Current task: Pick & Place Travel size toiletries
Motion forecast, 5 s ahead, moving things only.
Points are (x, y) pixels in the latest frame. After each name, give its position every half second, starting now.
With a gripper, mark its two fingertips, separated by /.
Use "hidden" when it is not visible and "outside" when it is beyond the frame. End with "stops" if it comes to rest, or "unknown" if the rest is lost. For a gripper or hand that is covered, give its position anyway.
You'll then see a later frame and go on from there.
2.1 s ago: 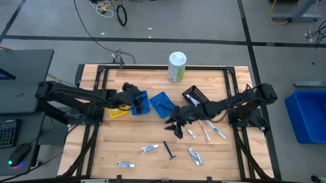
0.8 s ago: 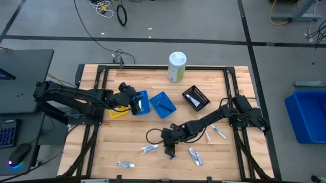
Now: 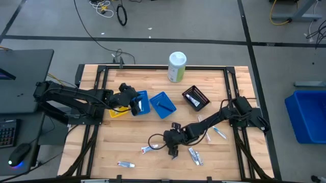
dark blue razor: (171, 150) hidden hidden hidden hidden (165, 108) stops
robot's right gripper: (167, 143)/(168, 137) (168, 141)/(169, 135) (169, 138)/(171, 134) (168, 135)/(168, 134) (160, 105)/(161, 104) (157, 100)/(158, 99) (156, 102)/(159, 96) (174, 135)/(174, 128) (192, 161)/(195, 153) (190, 157)/(193, 150) (191, 152)/(192, 150)

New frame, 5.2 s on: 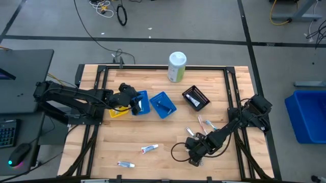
pink toothbrush: (204, 130) (204, 130) (204, 130) (204, 130) (204, 130) (204, 130) (202, 129) (199, 129) (188, 121) (178, 113) (170, 106)
robot's left gripper: (141, 94)/(143, 97) (141, 94)/(143, 97) (141, 94)/(143, 97) (141, 94)/(143, 97) (141, 94)/(143, 97) (141, 94)/(143, 97) (141, 94)/(143, 97) (142, 93)/(144, 96) (145, 95)/(147, 98) (161, 102)/(162, 106) (172, 105)/(173, 111)
robot's right gripper: (190, 152)/(190, 151) (182, 125)/(183, 124) (192, 93)/(193, 92) (196, 94)/(197, 92) (189, 100)/(193, 95) (197, 127)/(201, 124) (200, 129)/(204, 125) (196, 127)/(196, 127) (171, 114)/(172, 113) (169, 107)/(169, 106) (169, 107)/(169, 106)

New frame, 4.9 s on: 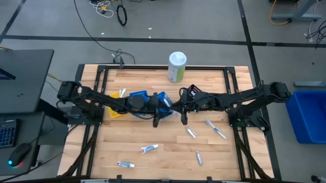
pink toothbrush: (170, 106) (170, 106) (170, 107) (151, 101) (126, 100) (118, 102) hidden hidden (120, 102) stops
robot's left gripper: (171, 107)/(172, 113) (172, 105)/(173, 110) (172, 108)/(172, 109) (159, 103)/(159, 104) (118, 99)/(119, 100) (114, 104)/(115, 105) (117, 103)/(120, 104) (129, 96)/(132, 98) (149, 106)/(151, 110) (158, 118)/(158, 123) (158, 119)/(159, 124)
robot's right gripper: (169, 107)/(169, 106) (169, 106)/(169, 106) (169, 107)/(170, 106) (171, 109)/(172, 104) (171, 109)/(172, 105) (171, 109)/(172, 105) (172, 109)/(173, 105) (172, 109)/(173, 105) (172, 109)/(173, 105) (172, 109)/(173, 105) (180, 123)/(181, 120)

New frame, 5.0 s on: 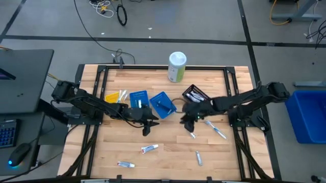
silver nail clipper: (191, 133) hidden hidden (181, 129) (173, 126) (164, 123) (162, 122) (162, 122) hidden hidden hidden
robot's left gripper: (158, 119)/(159, 124) (159, 119)/(159, 123) (159, 119)/(159, 123) (160, 121)/(160, 126) (161, 121)/(160, 127) (161, 118)/(160, 126) (161, 119)/(160, 125) (161, 121)/(160, 124) (160, 120)/(160, 123) (154, 114)/(154, 116) (135, 104)/(135, 106)
robot's right gripper: (180, 123)/(181, 120) (187, 136)/(190, 130) (185, 132)/(186, 129) (176, 131)/(177, 129) (165, 126)/(165, 124) (163, 124)/(163, 123) (162, 122)/(162, 121) (162, 123)/(162, 122) (161, 122)/(161, 118) (163, 114)/(163, 108) (167, 111)/(167, 106)

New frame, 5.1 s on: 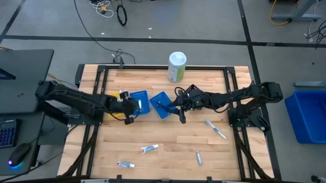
robot's left gripper: (136, 107)/(136, 109) (137, 104)/(138, 107) (142, 98)/(143, 103) (155, 107)/(155, 112) (154, 117)/(154, 122) (153, 123)/(152, 127) (153, 123)/(152, 128) (153, 121)/(153, 126) (153, 131)/(153, 135) (151, 141)/(151, 147) (148, 146)/(148, 153)

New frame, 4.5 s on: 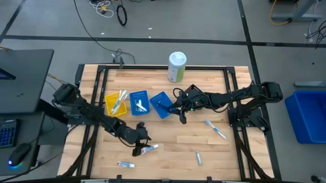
small toothpaste tube: (150, 148) (150, 148) (153, 140) (159, 125) (164, 113) (165, 111) (173, 107) (193, 99) stops
robot's left gripper: (151, 141)/(151, 147) (148, 146)/(148, 153) (149, 143)/(149, 146) (158, 119)/(159, 121) (163, 111)/(164, 114) (163, 109)/(164, 112) (163, 108)/(164, 112) (162, 108)/(164, 113) (162, 106)/(164, 110) stops
robot's right gripper: (168, 112)/(168, 108) (169, 114)/(169, 110) (168, 114)/(168, 108) (169, 120)/(168, 112) (168, 117)/(168, 109) (168, 112)/(168, 109) (169, 112)/(169, 110) (193, 97)/(195, 95) (197, 98)/(200, 96) (192, 99)/(197, 93) (199, 121)/(201, 116)

